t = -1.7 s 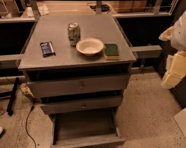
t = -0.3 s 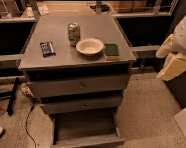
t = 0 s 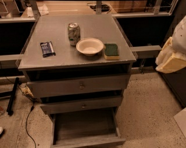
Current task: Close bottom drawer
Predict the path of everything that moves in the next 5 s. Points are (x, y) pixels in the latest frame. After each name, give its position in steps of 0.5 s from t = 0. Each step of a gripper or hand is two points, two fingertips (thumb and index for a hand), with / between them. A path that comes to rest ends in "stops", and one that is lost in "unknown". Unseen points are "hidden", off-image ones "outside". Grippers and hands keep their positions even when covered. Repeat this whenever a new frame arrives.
robot gripper: (156, 62)/(156, 69) (156, 67)/(156, 71) (148, 83)/(148, 86) (136, 104)/(136, 107) (132, 114)/(132, 117) (131, 122)/(131, 125) (130, 137)/(130, 140) (129, 143)/(129, 146) (130, 145)/(130, 147) outside outside

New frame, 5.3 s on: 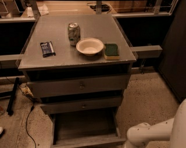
robot gripper: outside outside outside outside outside (118, 147)/(119, 147) outside outside (113, 147)/(114, 147) (112, 146)/(113, 147) (112, 145)/(112, 147)

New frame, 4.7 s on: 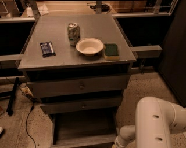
robot gripper: (112, 146)/(113, 147) (112, 145)/(112, 147) (111, 144)/(112, 147) (111, 144)/(112, 146) (110, 143)/(111, 146) (110, 142)/(111, 145) (110, 141)/(111, 144) (109, 140)/(110, 143) (109, 140)/(110, 143) (109, 141)/(111, 144) (112, 144)/(113, 147)

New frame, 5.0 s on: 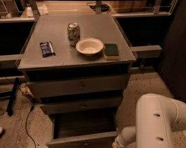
grey wooden drawer: (84, 127) (84, 127) (84, 127) (84, 127) (84, 126) (84, 126) (84, 125) stops
robot gripper: (112, 144)/(113, 147) (111, 145)/(112, 147) (110, 142)/(111, 145) (108, 138)/(109, 142) (107, 136)/(108, 140) (106, 135)/(107, 138) (105, 133)/(106, 137) (104, 132)/(105, 136) (104, 132)/(105, 136) (103, 132)/(104, 135) (102, 131)/(103, 134)

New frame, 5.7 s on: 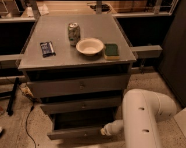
robot gripper: (101, 130)/(102, 133) (100, 129)/(101, 133) (99, 129)/(100, 133) (102, 134)/(103, 137) (104, 138)/(105, 142) (101, 131)/(102, 135) (100, 129)/(100, 133) (99, 129)/(100, 133) (98, 128)/(99, 132) (98, 128)/(98, 131) (96, 127)/(97, 130)

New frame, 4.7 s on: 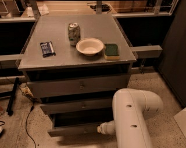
grey wooden drawer: (83, 122) (83, 121) (83, 120) (83, 120) (83, 120) (83, 120) (83, 120) (83, 119) (83, 118) (83, 118) (83, 117)
robot gripper: (97, 127)/(98, 131) (96, 126)/(97, 130) (95, 125)/(96, 128) (94, 124)/(95, 127) (96, 126)/(97, 130) (98, 128)/(98, 132) (96, 127)/(96, 131) (93, 124)/(93, 128) (92, 123)/(92, 126) (91, 122)/(91, 125) (90, 121)/(90, 124)
human hand: outside outside outside outside outside outside (0, 128)/(1, 131) (1, 117)/(3, 121) (1, 107)/(4, 111) (1, 99)/(4, 103) (1, 92)/(2, 96)

